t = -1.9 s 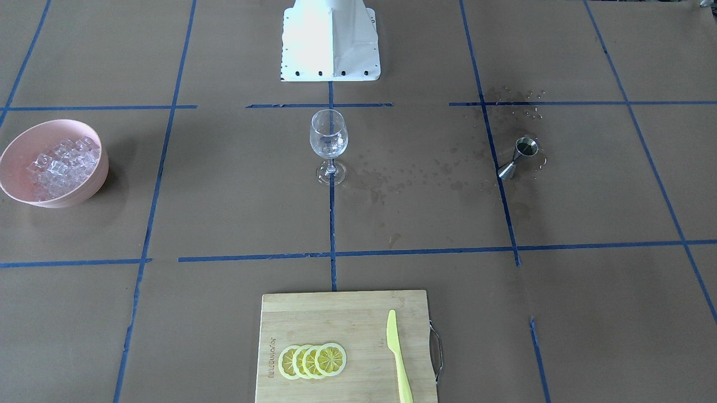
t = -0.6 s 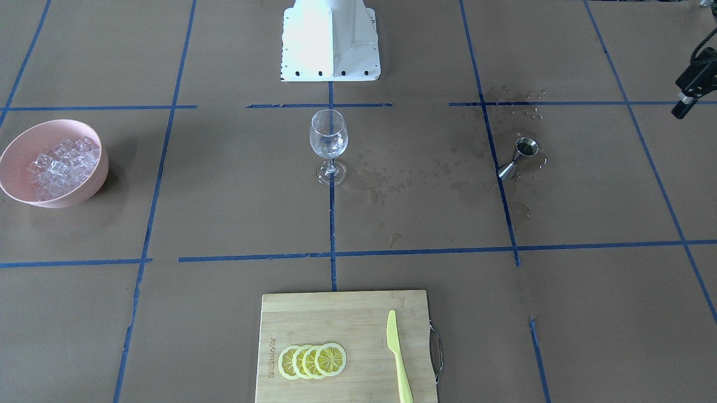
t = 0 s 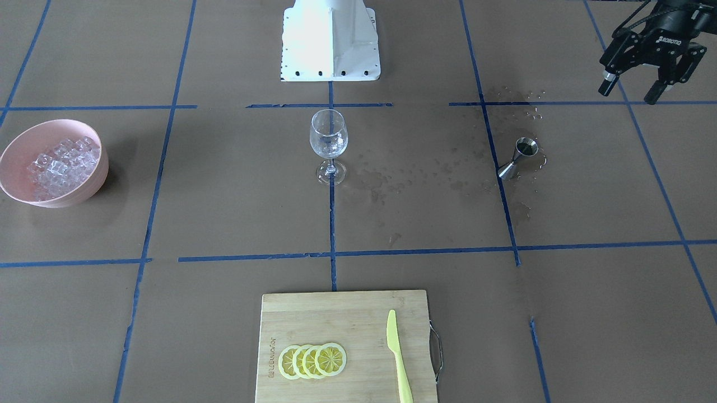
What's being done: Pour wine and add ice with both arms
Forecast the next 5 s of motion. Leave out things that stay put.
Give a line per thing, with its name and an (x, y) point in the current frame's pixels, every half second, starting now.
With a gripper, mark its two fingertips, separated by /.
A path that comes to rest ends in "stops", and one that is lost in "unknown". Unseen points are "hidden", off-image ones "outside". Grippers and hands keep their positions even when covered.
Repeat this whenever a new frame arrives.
robot's left gripper: (647, 102)/(604, 95) (617, 103)/(574, 95) (566, 106)/(530, 102) (547, 107)/(515, 109) (542, 124)/(510, 126) (527, 141)/(494, 143) (526, 147)/(493, 149) (529, 152)/(496, 156) (528, 160)/(497, 164) (532, 165)/(504, 169) (534, 169)/(511, 173)

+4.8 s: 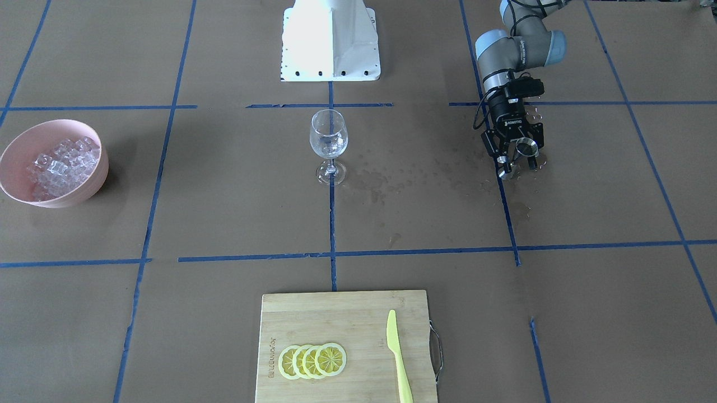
steel jigger: (518, 158) (518, 158) (516, 154) (513, 145) (509, 135) (506, 126) (501, 119) (487, 119) (441, 108) (399, 99) (383, 102)
robot's left gripper: (534, 169)/(510, 172) (533, 171)/(512, 174) (526, 173)/(516, 175) (521, 168)/(513, 169) (514, 157)/(505, 158) (511, 147)/(502, 147) (507, 144)/(496, 144) (493, 145)/(482, 146) (446, 138)/(435, 137) (398, 128)/(387, 126) (380, 130)/(369, 128)
robot's right gripper: outside outside outside outside outside (3, 149)/outside (46, 155)/(1, 153) (44, 151)/(1, 146) (51, 150)/(9, 145) stops

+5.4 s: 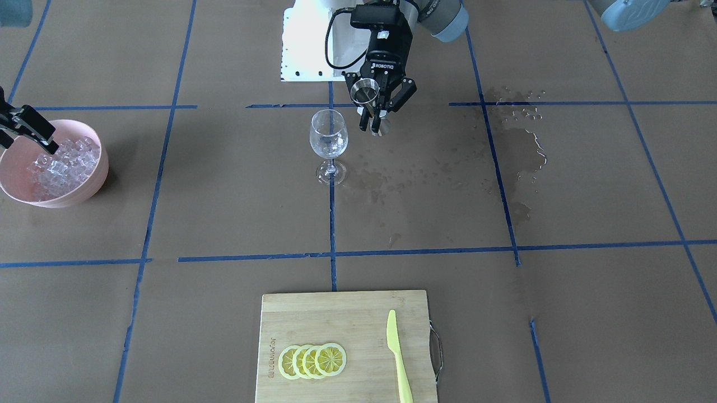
robot's left gripper: (374, 133)/(365, 131) (376, 129)/(367, 129) (368, 127)/(360, 128) (364, 125)/(359, 127) (365, 125)/(361, 128) (368, 125)/(365, 129) (369, 125)/(367, 129) (371, 123)/(370, 128) (372, 122)/(372, 127) (373, 119)/(371, 124) (377, 115)/(371, 119)

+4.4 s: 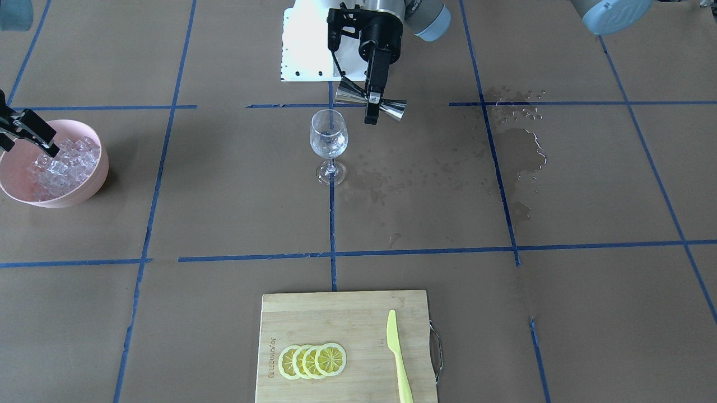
steel jigger: (371, 102) (373, 98) (375, 95) (379, 92) (392, 91) (405, 90) (432, 90) (459, 90) (482, 92) (493, 95) (495, 97)
robot's left gripper: (373, 120)/(371, 125) (376, 116)/(371, 120) (379, 114)/(371, 117) (385, 114)/(375, 116) (395, 116)/(384, 117) (407, 115)/(396, 114) (420, 112)/(409, 111) (462, 115)/(452, 113) (483, 115)/(472, 114) (496, 119)/(485, 118) (498, 120)/(486, 119)
robot's right gripper: (55, 153)/(13, 148) (55, 153)/(13, 148) (55, 154)/(13, 148) (56, 154)/(13, 149) (56, 154)/(14, 149) (56, 154)/(14, 149) (56, 154)/(14, 149) (57, 154)/(15, 149) (60, 159)/(17, 154) (64, 172)/(22, 166) (72, 175)/(33, 169)

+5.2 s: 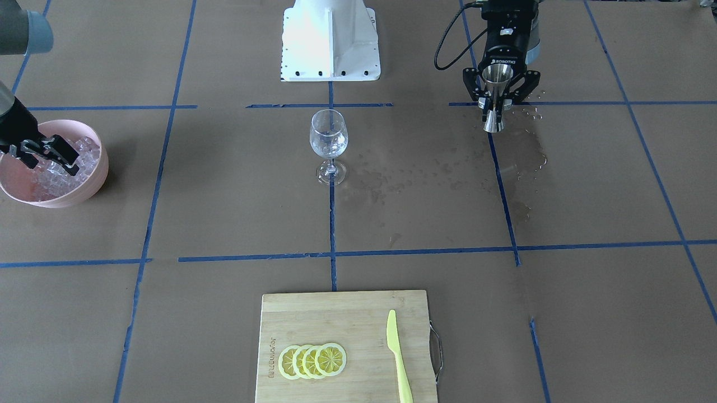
steel jigger: (495, 97) (495, 97) (495, 98) (495, 99) (498, 100) (506, 101) (520, 108) (525, 118) (527, 129) (533, 137) (537, 144)
clear ice cube: (58, 167) (58, 167) (57, 165) (57, 163) (57, 157) (60, 150) (61, 150) (62, 149) (53, 145) (37, 138) (21, 132)
robot's left gripper: (498, 120)/(486, 119) (498, 120)/(486, 119) (497, 121)/(486, 120) (497, 122)/(486, 121) (499, 122)/(487, 122) (503, 125)/(492, 123) (518, 132)/(508, 130) (524, 141)/(514, 139) (526, 156)/(517, 155) (540, 164)/(531, 163) (538, 166)/(530, 165)
robot's right gripper: (74, 172)/(36, 166) (73, 169)/(39, 163) (70, 170)/(49, 167) (65, 169)/(55, 167) (67, 155)/(57, 153) (69, 150)/(59, 149) (70, 150)/(59, 149) (71, 151)/(60, 149) (70, 146)/(59, 144) (47, 135)/(37, 135) (35, 131)/(24, 131)

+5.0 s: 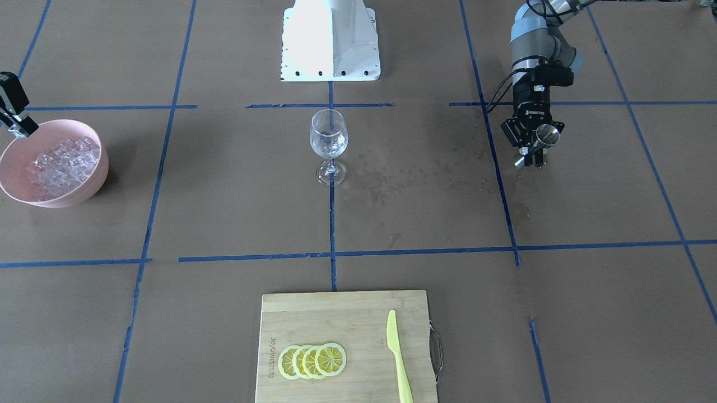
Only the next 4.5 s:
steel jigger: (538, 144) (533, 144) (531, 146) (530, 148) (528, 151) (525, 154) stops
clear ice cube: (21, 132) (22, 130) (23, 128) (24, 127) (26, 126) (28, 126) (34, 123) (41, 121) (72, 119) (123, 116)
robot's left gripper: (539, 166)/(531, 165) (531, 164)/(523, 164) (533, 166)/(525, 166) (531, 169)/(523, 168) (530, 169)/(521, 169) (532, 169)/(517, 168) (534, 168)/(504, 165) (536, 164)/(500, 160) (545, 154)/(509, 149) (544, 140)/(508, 133)
robot's right gripper: (35, 131)/(24, 131) (36, 129)/(25, 129) (38, 127)/(28, 127) (39, 126)/(28, 126) (39, 125)/(28, 126) (42, 124)/(31, 125) (50, 122)/(40, 123) (57, 120)/(47, 122) (71, 119)/(60, 121) (120, 118)/(110, 121)

